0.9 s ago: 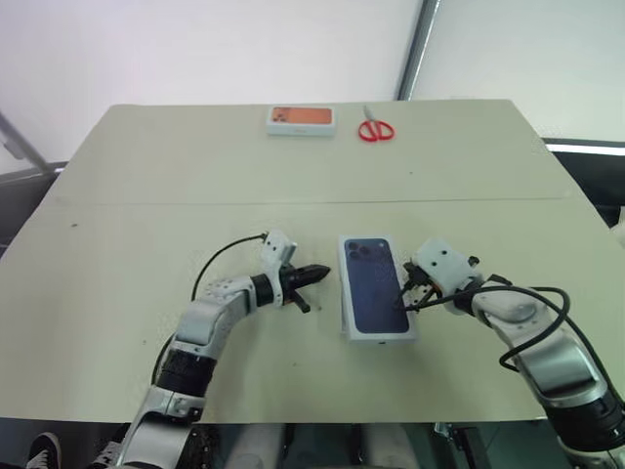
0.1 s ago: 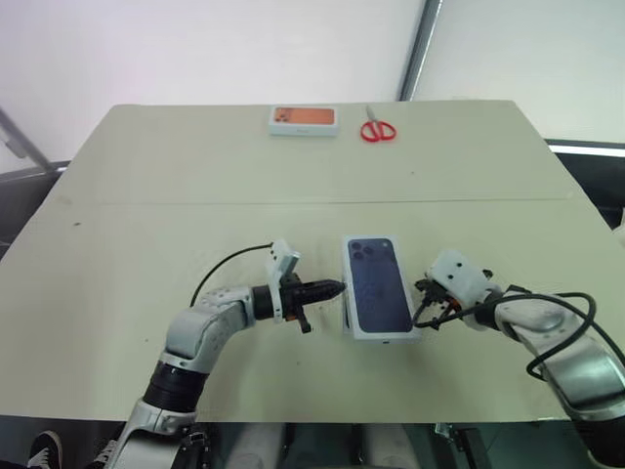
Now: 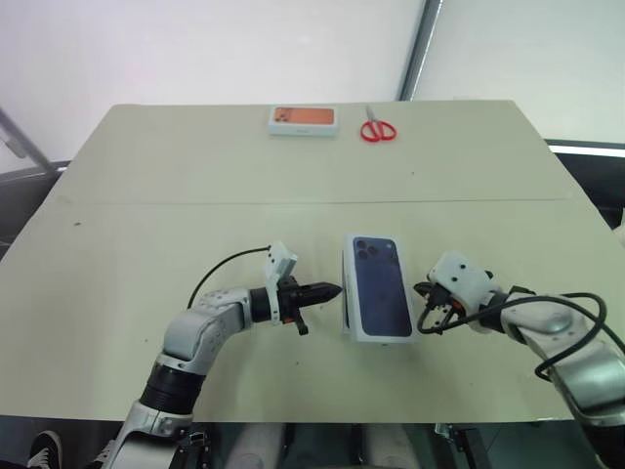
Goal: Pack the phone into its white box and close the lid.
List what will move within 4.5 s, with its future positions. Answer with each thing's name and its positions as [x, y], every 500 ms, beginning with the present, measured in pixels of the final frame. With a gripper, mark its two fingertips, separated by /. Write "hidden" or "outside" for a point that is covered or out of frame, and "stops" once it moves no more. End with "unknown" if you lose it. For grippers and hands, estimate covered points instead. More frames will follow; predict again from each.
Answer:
left gripper: [342, 287]/[340, 291] [347, 286]/[345, 290] [342, 280]/[340, 283] [340, 277]/[338, 280] [341, 280]/[339, 284] [336, 282]/[334, 286] [335, 263]/[333, 267] [362, 265]/[361, 269] [358, 277]/[356, 281] [366, 254]/[364, 258]
right gripper: [413, 286]/[414, 290] [411, 286]/[412, 290] [405, 282]/[406, 286] [402, 284]/[403, 288] [403, 285]/[404, 289] [404, 290]/[405, 294] [418, 275]/[420, 278] [391, 278]/[393, 281] [390, 277]/[392, 281] [390, 254]/[392, 258]

